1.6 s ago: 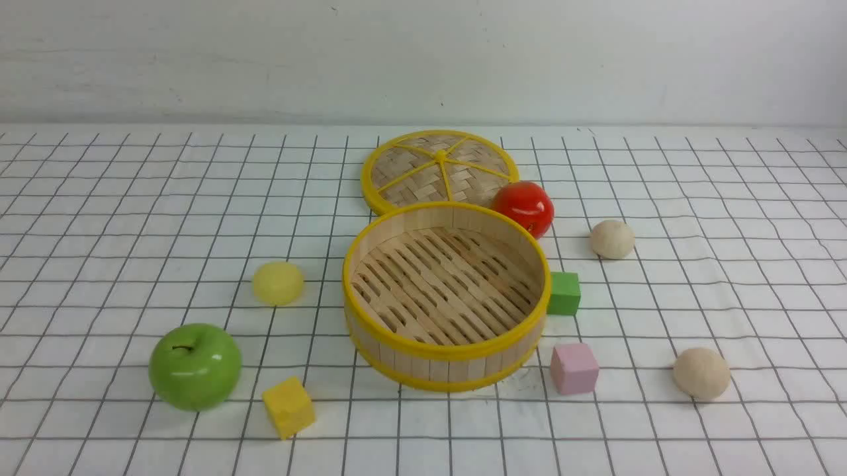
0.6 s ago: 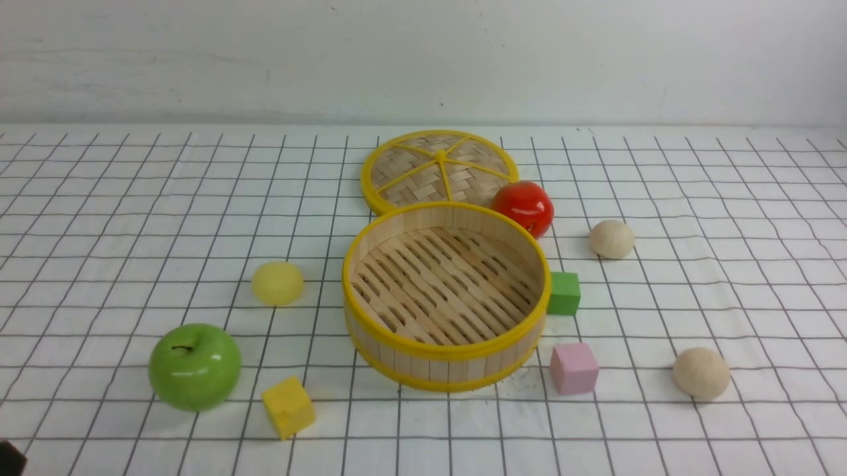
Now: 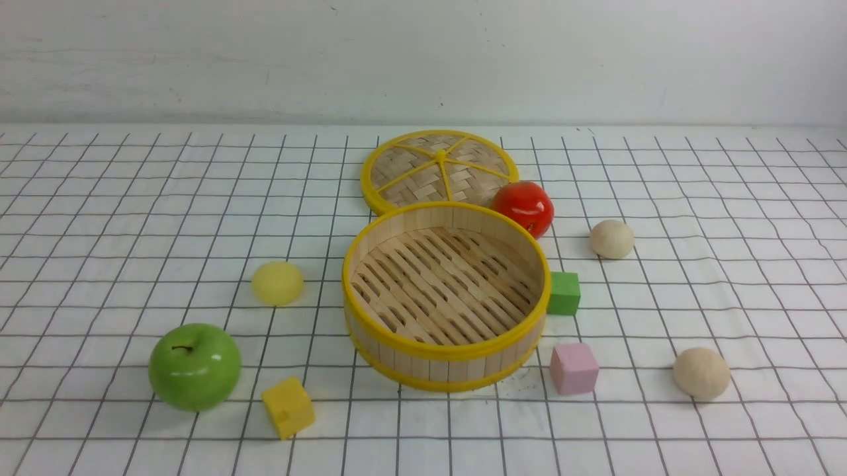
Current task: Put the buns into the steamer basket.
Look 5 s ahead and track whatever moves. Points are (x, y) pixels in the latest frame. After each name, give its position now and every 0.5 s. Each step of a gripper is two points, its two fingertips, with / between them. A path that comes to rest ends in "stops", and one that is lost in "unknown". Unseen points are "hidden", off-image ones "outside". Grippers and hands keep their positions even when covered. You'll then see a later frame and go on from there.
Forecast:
yellow bun: (278, 283) (278, 283) (278, 283) (278, 283) (279, 284) (280, 254) (386, 218) (405, 270) stops
robot's left gripper: outside (4, 254)/(40, 240) (149, 247)/(177, 238) (251, 235)/(276, 233) (268, 277)/(291, 275) (274, 257)/(275, 257) (382, 202)/(382, 202) (396, 240)/(422, 240) outside outside outside

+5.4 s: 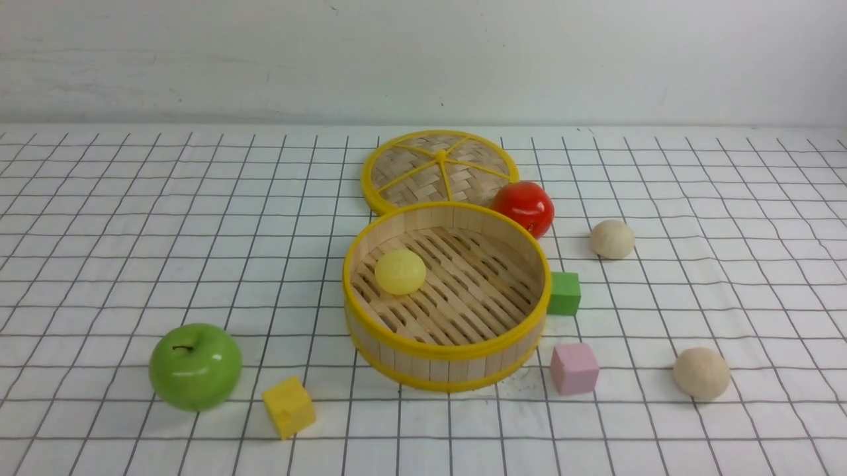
cream bun: (701, 373) (701, 373) (701, 373) (701, 373) (701, 373) (701, 373) (701, 373) (701, 373) (700, 371) (693, 362) (596, 337)
robot's right gripper: outside outside outside outside outside outside outside (707, 315)/(734, 316) (689, 350)/(715, 351) (695, 363)/(700, 363) (567, 235)/(569, 236)

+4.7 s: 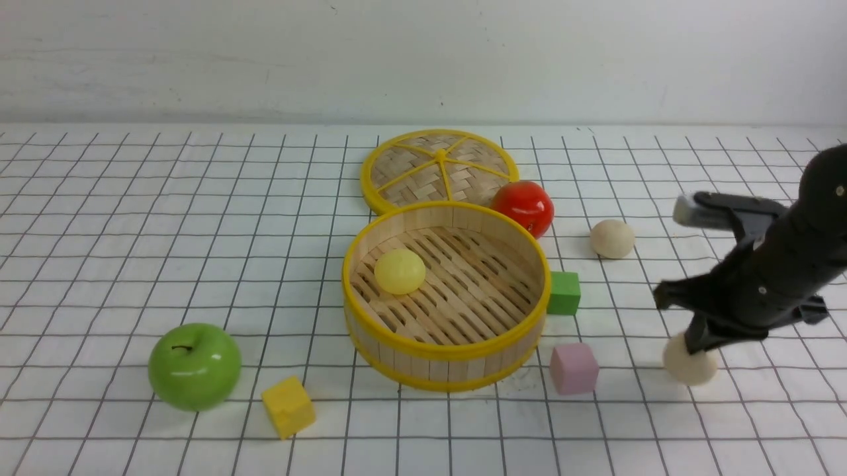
cream bun: (691, 358) (533, 322) (465, 310) stops
cream bun: (611, 239) hidden (611, 239) (611, 239) (611, 239) (612, 239) (585, 191) (490, 232) (462, 258) (457, 267) (457, 267)
robot's right gripper: (688, 343)/(690, 344) (489, 249)/(491, 249) (458, 290)/(487, 290) (580, 143)/(616, 151) (597, 204)/(630, 209) (608, 229)/(619, 231) (602, 174)/(604, 175) (480, 222)/(484, 222) (455, 226)/(491, 227) (627, 132)/(677, 123) outside

